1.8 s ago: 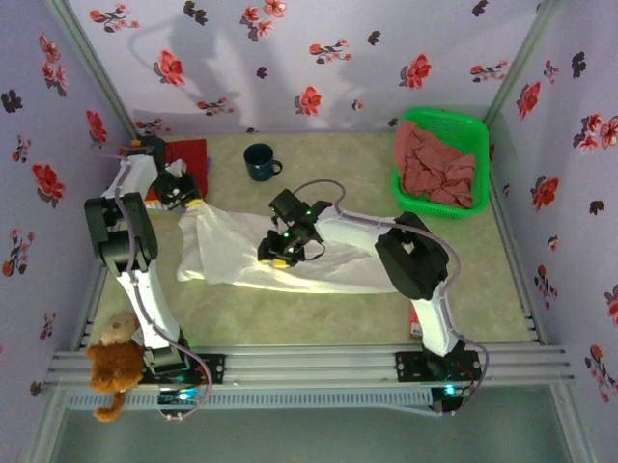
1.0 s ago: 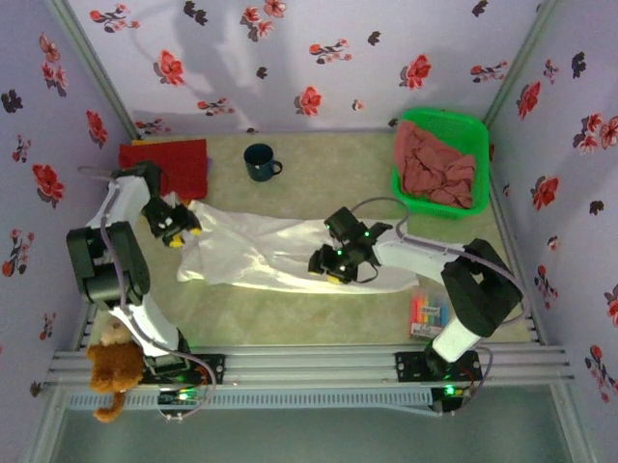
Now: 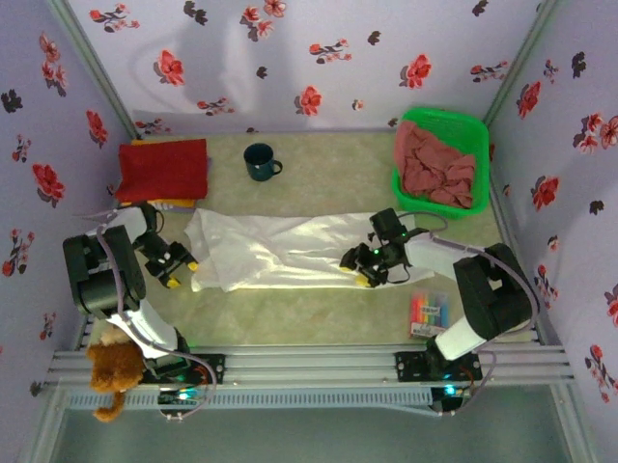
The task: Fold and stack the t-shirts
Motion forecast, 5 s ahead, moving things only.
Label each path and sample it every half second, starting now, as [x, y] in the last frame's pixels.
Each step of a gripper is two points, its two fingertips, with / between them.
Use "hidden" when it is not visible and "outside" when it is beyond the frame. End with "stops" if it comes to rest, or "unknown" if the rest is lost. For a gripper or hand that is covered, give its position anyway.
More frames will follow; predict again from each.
robot's left gripper: [179, 282]/[193, 270] [187, 287]/[197, 277] [197, 292]/[204, 282] [198, 287]/[204, 274] [197, 298]/[202, 284] [191, 277]/[193, 275] [180, 294]/[185, 286] [189, 292]/[194, 282] [197, 277]/[201, 267] [185, 253]/[185, 252] [200, 276]/[203, 272]

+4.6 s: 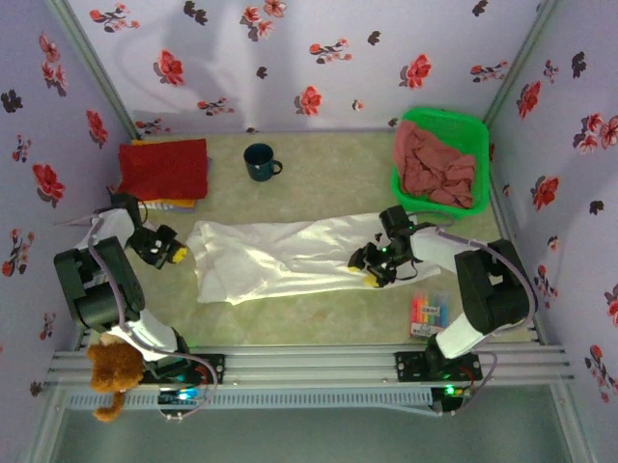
white t-shirt: [310, 257] [312, 257] [313, 257] [315, 258] [320, 258] [322, 257] [322, 247] [321, 240] [316, 239] [306, 237] [310, 243]
robot's left gripper: [183, 255]/[184, 253] [201, 275]/[204, 272] [198, 280]/[203, 275] [182, 283]/[189, 278] [192, 263]/[197, 258] [229, 257]/[229, 257] [236, 236]/[237, 235] [232, 207]/[232, 207] [246, 241]/[246, 241] [227, 223]/[228, 222] [242, 228]/[243, 227]
robot's right gripper: [351, 269]/[364, 279] [351, 269]/[364, 279] [351, 269]/[365, 279] [358, 268]/[372, 279] [360, 270]/[374, 281] [362, 249]/[377, 258] [362, 245]/[377, 254] [373, 250]/[386, 255] [358, 266]/[370, 269] [330, 276]/[343, 280] [343, 274]/[356, 277]

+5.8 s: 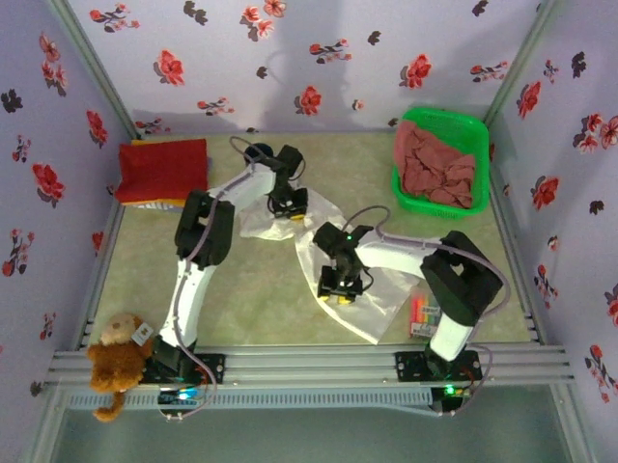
white t-shirt: [337, 257] [344, 257] [336, 250] [330, 246] [334, 247] [344, 248] [347, 249] [347, 249] [348, 246] [350, 240] [351, 234]
robot's left gripper: [304, 215]/[304, 215] [337, 216]/[338, 216] [307, 201]/[307, 201] [294, 197]/[298, 196] [294, 188]/[301, 186] [319, 186]/[327, 184] [310, 164]/[321, 162] [269, 194]/[281, 191] [263, 213]/[275, 209] [291, 249]/[304, 248] [337, 272]/[350, 275]
robot's right gripper: [323, 297]/[336, 299] [324, 297]/[339, 301] [337, 279]/[355, 286] [351, 269]/[369, 276] [355, 272]/[372, 278] [364, 290]/[380, 299] [354, 218]/[370, 226] [325, 189]/[326, 190] [318, 179]/[318, 179] [330, 149]/[332, 151] [358, 118]/[368, 124]

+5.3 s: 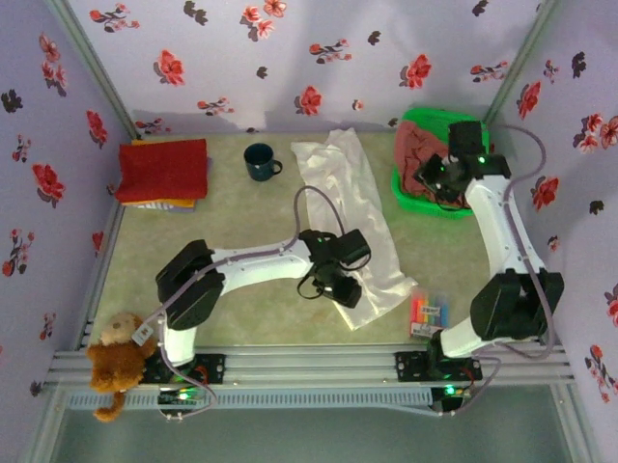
white t-shirt: [351, 231] [351, 231] [351, 231] [351, 231] [349, 234] [347, 236] [343, 237] [338, 236] [337, 236] [337, 236] [337, 230]
robot's left gripper: [340, 294]/[354, 301] [334, 309]/[349, 316] [333, 309]/[340, 312] [345, 305]/[362, 313] [342, 309]/[346, 312] [322, 315]/[324, 316] [310, 312]/[314, 314] [300, 299]/[314, 309] [295, 317]/[310, 329] [299, 319]/[312, 329] [306, 323]/[307, 323]
robot's right gripper: [418, 176]/[429, 184] [441, 205]/[452, 216] [433, 241]/[444, 252] [428, 252]/[439, 263] [432, 248]/[443, 259] [418, 270]/[429, 280] [395, 291]/[407, 301] [380, 304]/[395, 310] [370, 311]/[386, 317] [371, 316]/[385, 322] [378, 319]/[378, 319]

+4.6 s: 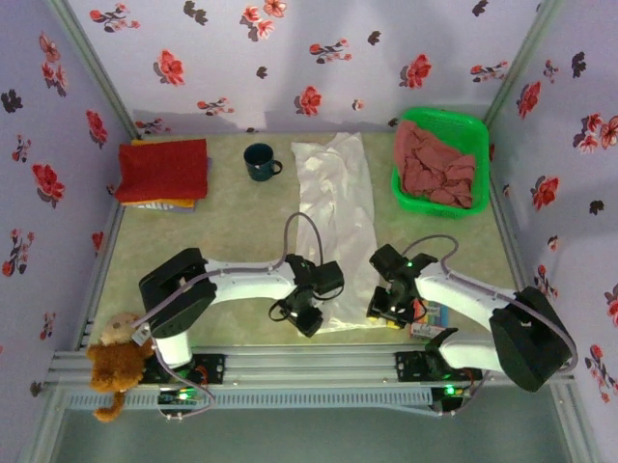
white t-shirt: [337, 236] [336, 229] [336, 220] [336, 206] [336, 204] stops
robot's left gripper: [300, 319]/[311, 329] [306, 323]/[307, 323] [312, 275]/[313, 275] [306, 232]/[307, 233] [302, 222]/[303, 222] [301, 202]/[312, 205] [291, 202]/[305, 203] [276, 221]/[294, 220] [279, 212]/[299, 208] [283, 220]/[304, 217] [275, 232]/[296, 230]
robot's right gripper: [371, 316]/[385, 322] [377, 318]/[378, 318] [372, 271]/[373, 271] [375, 233]/[375, 233] [372, 215]/[372, 215] [368, 196]/[378, 201] [364, 194]/[379, 201] [350, 224]/[366, 229] [352, 231]/[368, 233] [348, 228]/[364, 230] [340, 215]/[356, 218]

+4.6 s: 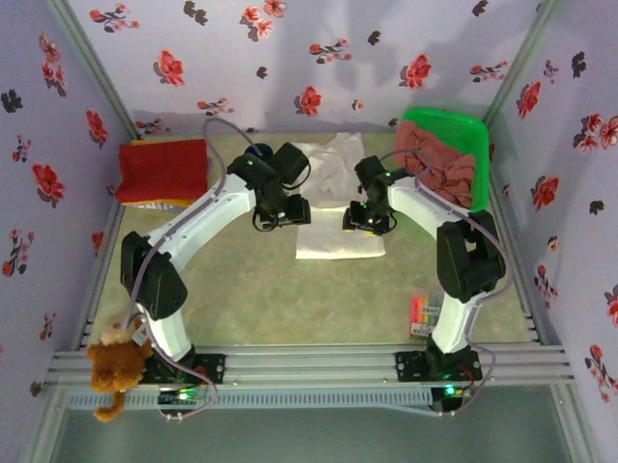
robot's left gripper: [283, 222]/[304, 219] [273, 232]/[294, 229] [283, 224]/[302, 219] [295, 225]/[313, 220] [289, 246]/[308, 242] [303, 254]/[314, 252] [296, 253]/[314, 250] [287, 254]/[306, 251] [286, 264]/[304, 260] [291, 261]/[307, 257] [297, 254]/[309, 250]
robot's right gripper: [347, 227]/[363, 230] [339, 216]/[355, 220] [333, 213]/[348, 217] [326, 184]/[339, 190] [339, 199]/[353, 205] [352, 241]/[365, 246] [352, 240]/[365, 245] [375, 240]/[391, 247] [387, 245]/[402, 253] [385, 248]/[400, 256] [377, 248]/[390, 255]

